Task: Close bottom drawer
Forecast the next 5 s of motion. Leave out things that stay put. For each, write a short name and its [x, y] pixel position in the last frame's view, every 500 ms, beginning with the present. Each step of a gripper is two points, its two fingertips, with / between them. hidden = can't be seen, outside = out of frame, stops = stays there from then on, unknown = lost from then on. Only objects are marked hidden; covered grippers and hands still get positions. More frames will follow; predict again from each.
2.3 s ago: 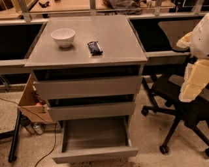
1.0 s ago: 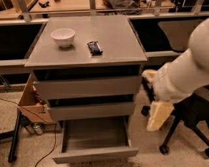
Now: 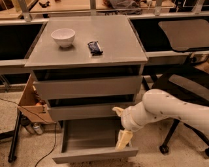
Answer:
grey bottom drawer: [95, 141] [95, 141] [95, 141] [95, 141] [95, 141] [95, 141] [95, 141] [95, 141] [95, 141] [95, 137] [95, 136]
white gripper with yellow fingers: [113, 109]/[118, 149] [105, 128]/[109, 163] [99, 140]/[104, 166] [97, 146]/[99, 166] [95, 154]/[96, 166] [94, 163]/[93, 166] [91, 166]/[90, 166] [93, 165]/[89, 166] [94, 163]/[88, 166] [93, 159]/[89, 163] [93, 156]/[89, 159]

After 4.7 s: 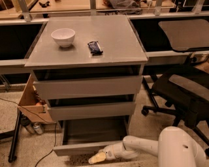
white gripper with yellow fingers: [93, 158]/[89, 162] [93, 155]/[88, 158] [92, 151]/[87, 154] [93, 149]/[88, 152] [95, 149]/[90, 153] [96, 150]/[92, 155] [97, 152]/[93, 157] [96, 153]/[93, 158] [95, 155]/[90, 159] [94, 154]/[89, 158] [93, 151]/[88, 155]

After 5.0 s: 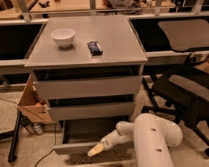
white gripper with yellow fingers: [93, 151]/[88, 155] [93, 148]/[88, 150] [92, 144]/[87, 145] [94, 141]/[89, 142] [95, 139]/[90, 139] [95, 137]/[91, 137] [94, 137]/[90, 137] [95, 143]/[91, 144] [96, 146]/[92, 146] [96, 147]/[93, 147] [97, 147]/[93, 147]

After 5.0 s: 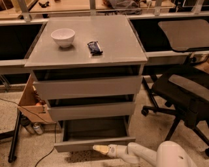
grey bottom drawer: [95, 134] [95, 132] [94, 130] [94, 129] [94, 127] [94, 126] [94, 126] [94, 125] stops
white gripper with yellow fingers: [97, 147]/[93, 147] [95, 142]/[91, 142] [93, 137]/[88, 136] [91, 133]/[87, 132] [91, 131]/[86, 130] [90, 130]/[86, 128] [91, 129]/[87, 128] stops

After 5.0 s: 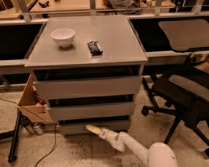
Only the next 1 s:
white gripper with yellow fingers: [91, 128]/[87, 127] [92, 132]/[88, 131] [93, 136]/[89, 135]

